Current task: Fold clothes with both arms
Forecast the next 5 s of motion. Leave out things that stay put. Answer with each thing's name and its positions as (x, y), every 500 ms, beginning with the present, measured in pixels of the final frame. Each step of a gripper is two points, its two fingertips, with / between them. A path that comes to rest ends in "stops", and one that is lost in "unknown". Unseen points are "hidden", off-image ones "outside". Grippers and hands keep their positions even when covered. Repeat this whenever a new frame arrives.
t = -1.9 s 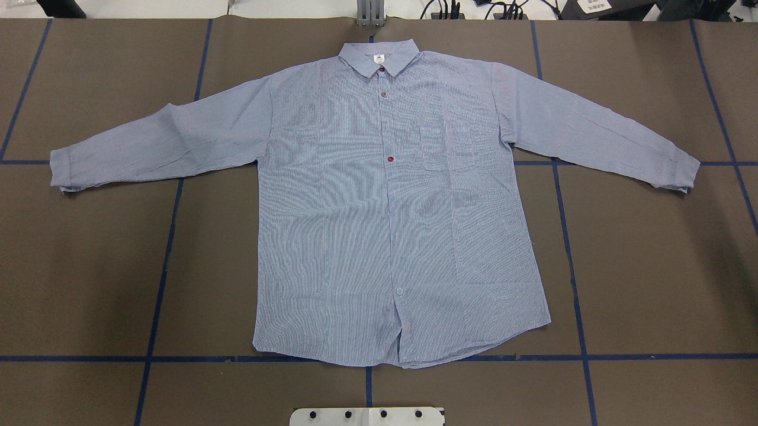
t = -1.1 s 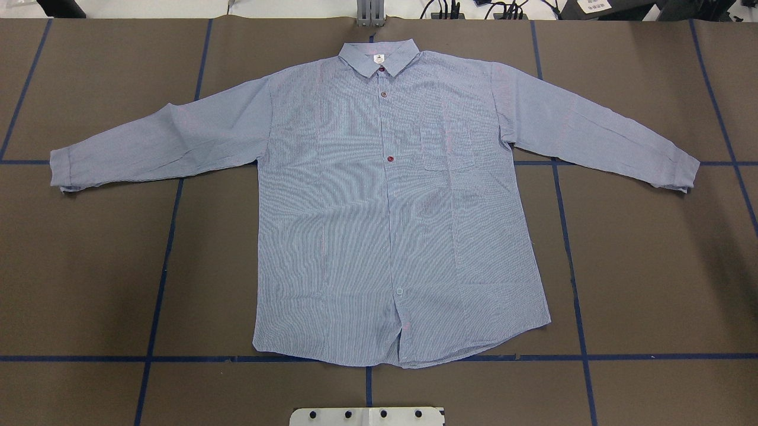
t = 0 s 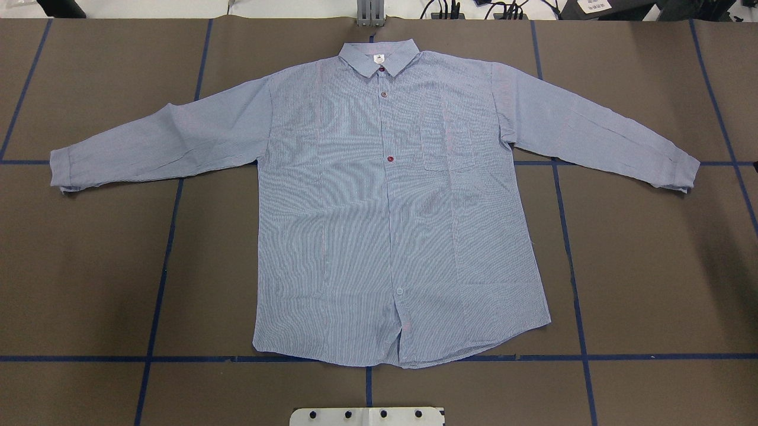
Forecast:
light blue striped shirt: (385, 193) (385, 193) (385, 193) (385, 193) (385, 193) (385, 193) (385, 193) (385, 195) (382, 196) (376, 196) (368, 198)
robot's right gripper: (757, 169)/outside (723, 160)/outside (681, 156)/(722, 170) (677, 164)/(714, 184) (673, 174)/(709, 195) (672, 180)/(704, 199) (672, 181)/(702, 197) (679, 187)/(691, 193) (671, 174)/(674, 175) (614, 119)/(618, 121) (528, 101)/(531, 103)

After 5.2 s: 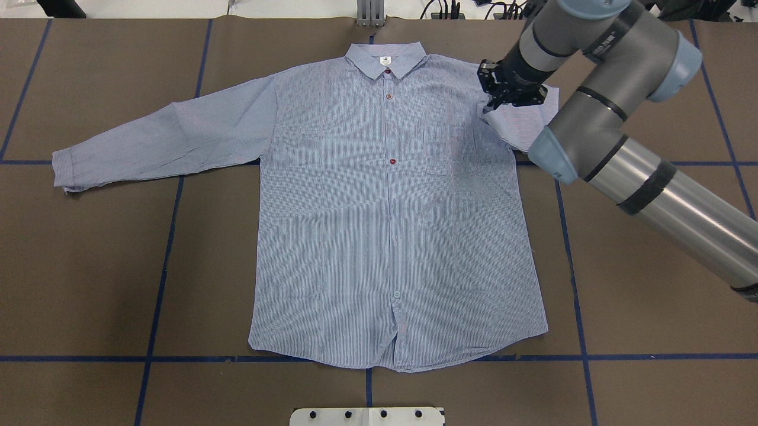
robot's left gripper: outside outside outside outside outside outside outside (0, 146)/(40, 142) (20, 153)/(54, 150) (32, 154)/(62, 151) (46, 160)/(76, 157)
robot's right gripper: (494, 104)/(497, 106) (419, 106)/(422, 108) (386, 113)/(389, 114) (360, 111)/(376, 118) (345, 106)/(366, 116) (358, 77)/(399, 102) (437, 80)/(476, 107) (458, 83)/(496, 111) (468, 88)/(506, 115) stops

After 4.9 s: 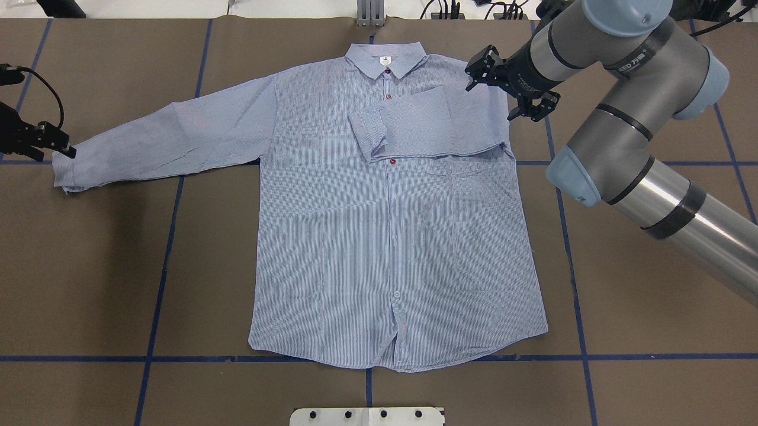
light blue striped shirt: (356, 202) (356, 202) (356, 202) (357, 202) (365, 203) (376, 206) (384, 210) (390, 212) stops
robot's left gripper: (44, 158)/(74, 156) (52, 162)/(78, 160) (57, 163)/(75, 161) (68, 158)/(69, 158) (114, 113)/(115, 113) (232, 89)/(233, 88) (343, 79)/(343, 79) (408, 70)/(409, 70) (425, 81)/(426, 80) (433, 97)/(447, 84) (425, 101)/(458, 71)
robot's right gripper: (470, 89)/(508, 116) (470, 90)/(508, 117) (471, 92)/(509, 118) (471, 91)/(509, 117) (476, 96)/(514, 121) (502, 108)/(542, 129) (546, 113)/(587, 130) (562, 119)/(604, 135) (566, 122)/(608, 138) (566, 122)/(608, 138) (546, 133)/(587, 151)

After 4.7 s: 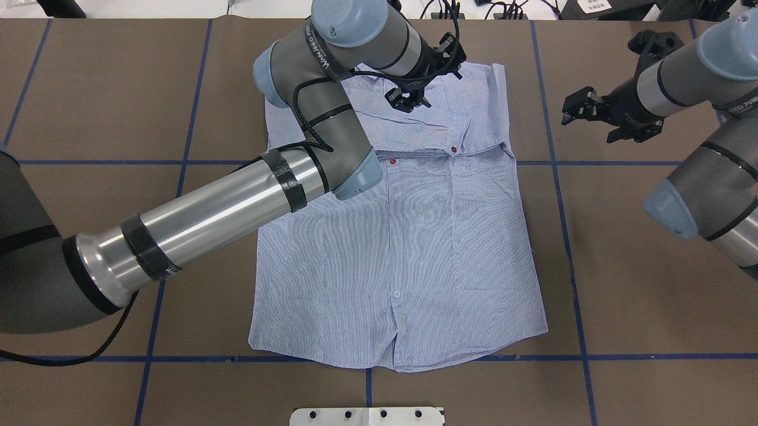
robot's left gripper: (431, 100)/(455, 79) (407, 108)/(441, 78) (348, 125)/(381, 96) (329, 132)/(361, 103) (327, 133)/(358, 104) (324, 135)/(355, 106) (323, 134)/(355, 106) (323, 134)/(355, 105) (306, 162)/(335, 130) (281, 273)/(315, 246) (239, 332)/(272, 311)
robot's right gripper: (564, 122)/(606, 139) (519, 156)/(559, 177) (491, 223)/(527, 254) (512, 281)/(546, 311) (521, 301)/(553, 329) (524, 307)/(553, 332) (525, 313)/(551, 335) (535, 324)/(539, 328) stops

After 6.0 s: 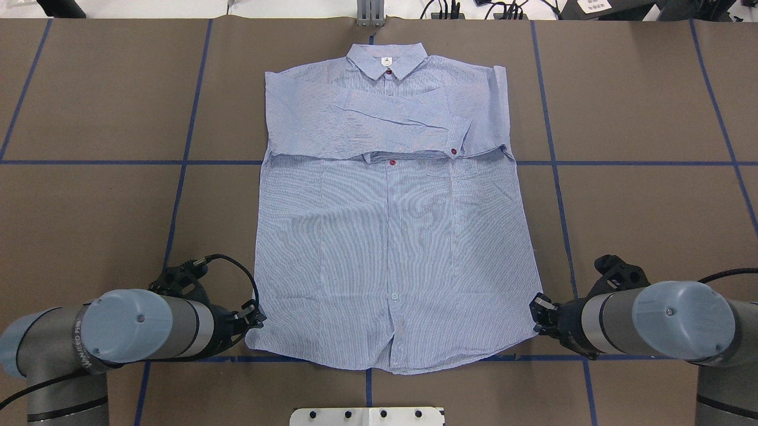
light blue striped shirt: (392, 214) (392, 214) (392, 214) (392, 215) (395, 221) (401, 233) (405, 233) (402, 197) (399, 167) (397, 149) (397, 144)
robot's left gripper: (232, 340)/(260, 322) (237, 343)/(261, 328) (239, 349)/(261, 336) (250, 346)/(252, 344) (257, 350)/(257, 350) (264, 357)/(265, 357) (259, 344)/(259, 344) (266, 248)/(267, 248) (260, 156)/(261, 156) (254, 99)/(255, 99) (263, 85)/(264, 85)
robot's right gripper: (538, 328)/(539, 328) (541, 328)/(541, 329) (541, 329)/(542, 329) (542, 329)/(542, 330) (546, 330)/(546, 331) (567, 340)/(568, 340) (580, 318)/(581, 319) (557, 233)/(557, 234) (545, 149)/(546, 149) (536, 82)/(537, 82) (523, 63)/(523, 63)

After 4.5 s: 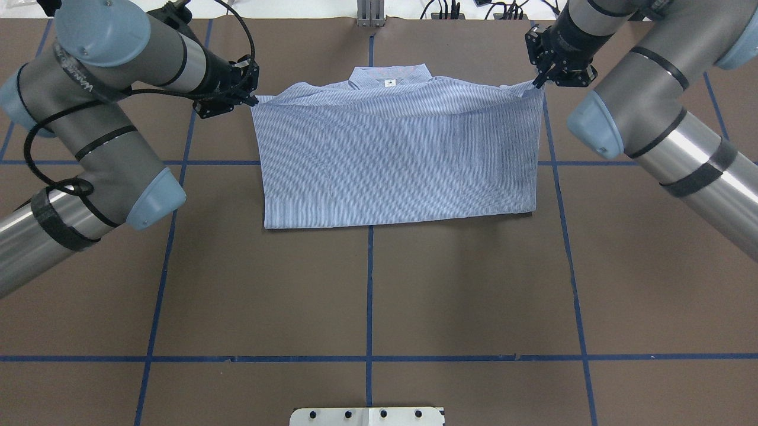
light blue striped shirt: (397, 150) (398, 144) (397, 142) (398, 143) (398, 143) (398, 143) (398, 143) (398, 143) (396, 144) (408, 164) (434, 199)
robot's left gripper: (253, 103)/(254, 103) (263, 85)/(263, 85) (265, 84)/(266, 83) (255, 90)/(269, 78) (249, 86)/(272, 67) stops
robot's right gripper: (537, 87)/(538, 87) (523, 62)/(524, 63) (518, 73)/(519, 73) (509, 75)/(517, 81) (497, 62)/(523, 83) (527, 125)/(554, 150) (528, 180)/(557, 203) (513, 181)/(540, 202) (516, 187)/(524, 194) (530, 215)/(531, 216) (534, 324)/(535, 325)

